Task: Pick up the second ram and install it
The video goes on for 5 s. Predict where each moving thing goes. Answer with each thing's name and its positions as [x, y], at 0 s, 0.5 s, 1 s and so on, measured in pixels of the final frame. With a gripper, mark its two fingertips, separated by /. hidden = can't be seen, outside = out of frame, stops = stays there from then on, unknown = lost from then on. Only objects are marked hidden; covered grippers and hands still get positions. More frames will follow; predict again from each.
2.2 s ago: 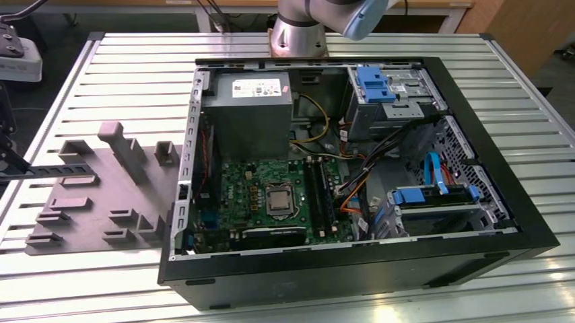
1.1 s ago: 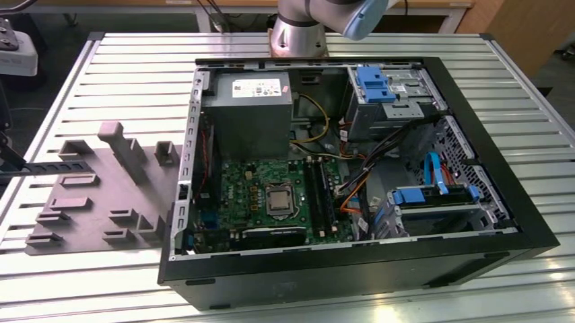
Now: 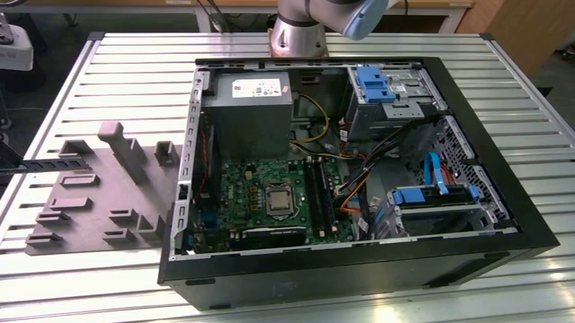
RAM stick: [36, 166] [35, 165] [33, 164] [32, 163] [31, 162] [30, 161] [29, 160] [28, 159] stops
gripper: [14, 167]/[14, 168] [13, 166]/[13, 167] [12, 165]/[12, 166] [11, 164]/[11, 165] [10, 163]/[10, 164] [9, 162]/[8, 163] [8, 161]/[7, 162] [6, 160]/[6, 161] [5, 159]/[5, 160] stops

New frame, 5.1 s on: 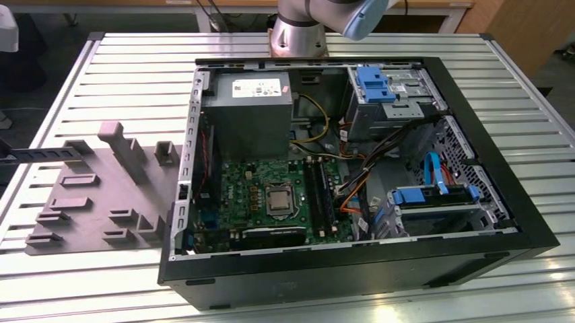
RAM stick: [25, 155] [24, 154] [23, 153] [22, 152] [21, 151] [20, 150] [19, 149] [18, 148] [17, 147] stops
gripper: [2, 157]/[2, 157] [1, 156]/[1, 157] [0, 155]/outside outside outside outside outside outside outside outside outside

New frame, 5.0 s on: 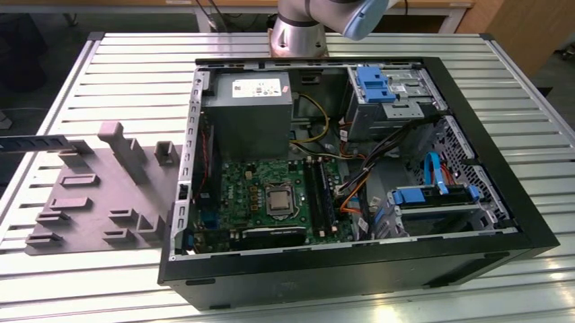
RAM stick: [14, 144] [13, 142] [11, 140] [9, 139] [8, 138] [6, 137] stops

